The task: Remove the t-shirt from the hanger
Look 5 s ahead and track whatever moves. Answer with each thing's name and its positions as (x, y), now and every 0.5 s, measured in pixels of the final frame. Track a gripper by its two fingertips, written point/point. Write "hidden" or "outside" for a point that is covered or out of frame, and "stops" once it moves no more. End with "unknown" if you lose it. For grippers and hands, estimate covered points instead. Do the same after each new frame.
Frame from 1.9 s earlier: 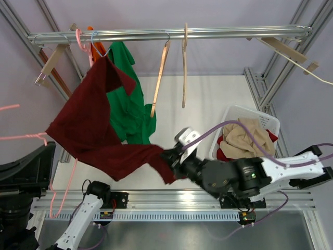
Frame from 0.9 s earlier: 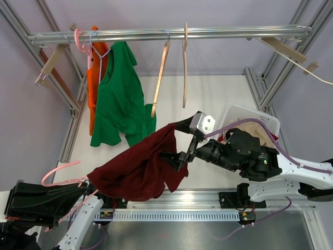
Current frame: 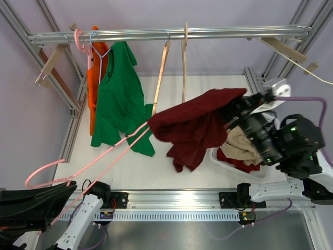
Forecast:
maroon t-shirt: (195, 122) (266, 82) (237, 130) (240, 135) (242, 137) (244, 139) stops
thin pink wire hanger: (91, 169) (99, 149) (100, 148) (102, 134) (102, 124) (104, 119) (107, 102) (120, 83) (133, 74) (138, 69) (139, 71)
robot's left gripper: (72, 182)/(72, 182) (84, 156)/(84, 156) (86, 155)/(86, 155) (95, 131)/(95, 131) (96, 120)/(96, 120) (98, 113)/(98, 113) (108, 89)/(108, 89) (127, 71)/(127, 71) (139, 63)/(139, 63) (143, 60)/(143, 60) (142, 61)/(142, 61)
robot's right gripper: (216, 92)/(216, 92) (294, 49)/(294, 49) (250, 117)/(250, 117) (259, 140)/(261, 143) (273, 128)/(276, 130) (238, 138)/(238, 138) (234, 131)/(240, 141) (246, 123)/(257, 134) (237, 128)/(250, 137) (232, 127)/(245, 135) (231, 127)/(243, 134)

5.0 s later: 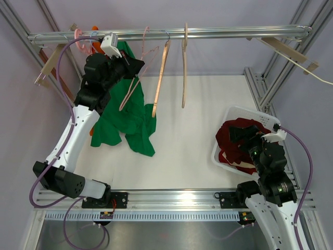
thin pink wire hanger: (139, 71) (143, 70) (147, 68) (150, 61) (141, 65) (148, 65) (144, 65) stops
green t-shirt: (123, 106) (123, 106) (123, 106) (125, 103) (124, 104) (127, 106) (126, 110) (114, 121) (104, 130) (104, 130) (109, 128)
blue wire hanger: (104, 63) (104, 63) (104, 63) (105, 62) (106, 63) (107, 64) (104, 78) (80, 98) (63, 104) (67, 94) (70, 127)
orange t-shirt: (99, 84) (99, 84) (99, 84) (99, 84) (99, 85) (102, 89) (102, 89) (103, 89) (105, 91) stops
robot's left gripper: (142, 62)/(143, 62) (130, 71)/(143, 71) (99, 69)/(114, 67) (97, 72)/(110, 70) (105, 70)/(105, 70) (109, 66)/(109, 66) (109, 84)/(109, 84) (85, 104)/(85, 104) (69, 111)/(69, 111) (66, 88)/(66, 88) (73, 120)/(73, 120)
robot's right gripper: (231, 127)/(243, 134) (232, 127)/(245, 133) (228, 129)/(238, 133) (221, 129)/(231, 131) (220, 129)/(229, 130) (217, 127)/(226, 126) (175, 144)/(184, 137) (106, 185)/(122, 165) (94, 186)/(94, 186) (115, 217)/(115, 217) (141, 185)/(141, 185)

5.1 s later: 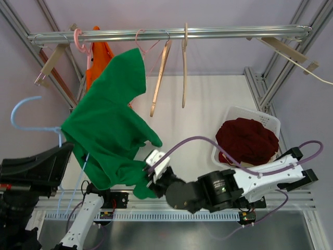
green t-shirt: (110, 128) (129, 137) (135, 144) (149, 132) (237, 77) (253, 105) (249, 133) (249, 135) stops
blue wire hanger: (70, 135) (75, 167) (86, 164) (95, 153) (100, 143) (103, 139) (106, 132) (107, 121) (103, 109) (111, 85) (119, 69)
robot's left gripper: (70, 140)/(70, 140) (71, 174)/(71, 174) (83, 173)/(83, 173) (91, 162)/(91, 162) (99, 148)/(99, 149) (97, 149)/(97, 149) (101, 141)/(101, 141) (106, 119)/(106, 119) (101, 104)/(101, 104) (114, 75)/(114, 75) (121, 63)/(121, 63)
robot's right gripper: (143, 172)/(143, 172) (157, 123)/(161, 120) (139, 132)/(152, 112) (162, 119)/(162, 119) (262, 34)/(262, 34) (261, 81)/(261, 81) (255, 135)/(255, 135) (259, 136)/(265, 147) (276, 139)/(278, 142) (246, 131)/(246, 131) (239, 132)/(239, 132)

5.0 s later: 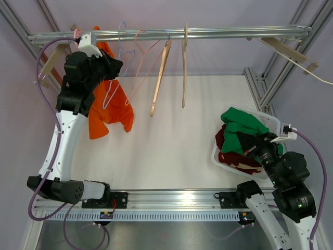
blue wire hanger: (119, 69) (126, 70) stops
orange t-shirt: (105, 91) (105, 91) (105, 91) (106, 91) (107, 90) (109, 89) (110, 94) (107, 115) (101, 120) (91, 116) (86, 108)
thick pink plastic hanger: (88, 60) (88, 60) (88, 60) hidden hidden (93, 56) (92, 70) (82, 97) (66, 113) (54, 118) (52, 113)
robot's left gripper: (121, 62)/(121, 62) (120, 73)/(128, 71) (89, 64)/(106, 60) (85, 61)/(99, 58) (89, 59)/(92, 58) (91, 55)/(92, 55) (96, 65)/(97, 65) (91, 93)/(91, 93) (77, 114)/(78, 114) (61, 119)/(61, 119) (65, 108)/(66, 108)
robot's right gripper: (239, 132)/(239, 132) (236, 132)/(236, 132) (233, 132)/(233, 132) (227, 131)/(227, 131) (222, 129)/(222, 129) (220, 127)/(220, 127) (215, 127)/(215, 127) (164, 153)/(167, 149) (91, 194)/(107, 170) (93, 186)/(109, 171) (111, 196)/(111, 196)

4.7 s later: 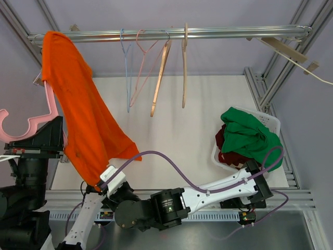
green t-shirt: (249, 136) (249, 136) (249, 136) (249, 136) (249, 136) (249, 136) (249, 136) (250, 139) (250, 142) (250, 144) (250, 145)
orange t-shirt: (84, 114) (88, 104) (101, 128) (120, 143) (122, 146) (131, 139) (185, 102) (242, 98) (247, 122) (246, 128) (246, 128)
thick pink plastic hanger: (49, 117) (54, 109) (61, 148) (71, 173) (76, 177) (85, 173) (100, 160) (104, 154) (97, 148) (94, 133) (84, 121)
robot's left gripper: (58, 115)/(58, 115) (53, 90)/(54, 90) (58, 144)/(58, 144) (69, 171)/(69, 172) (76, 176)/(76, 177) (81, 172)/(81, 172) (96, 155)/(96, 156) (95, 155)/(96, 155) (92, 150)/(93, 150) (92, 130)/(93, 130) (79, 117)/(79, 117)
robot's right gripper: (103, 183)/(103, 183) (124, 214)/(124, 214) (141, 188)/(141, 188) (147, 123)/(147, 122) (133, 124)/(151, 100) (147, 122)/(147, 122) (218, 61)/(218, 61) (281, 53)/(281, 53) (262, 124)/(262, 124) (254, 137)/(255, 138) (267, 129)/(276, 143)

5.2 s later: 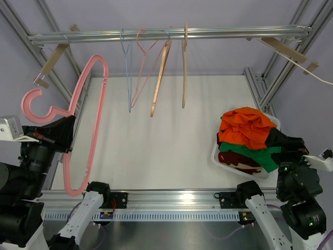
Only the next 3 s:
thick pink plastic hanger: (75, 117) (88, 91) (103, 74) (109, 67) (106, 66) (109, 64) (110, 64)
robot's left gripper: (72, 114)/(73, 114) (86, 81)/(86, 81) (102, 60)/(103, 60) (109, 58)/(109, 58) (105, 68)/(115, 66) (95, 83)/(114, 81) (92, 137)/(111, 145)
robot's right gripper: (274, 128)/(285, 142) (267, 126)/(281, 136) (241, 124)/(255, 127) (229, 124)/(242, 124) (225, 125)/(238, 123) (229, 121)/(242, 119) (245, 127)/(260, 129)

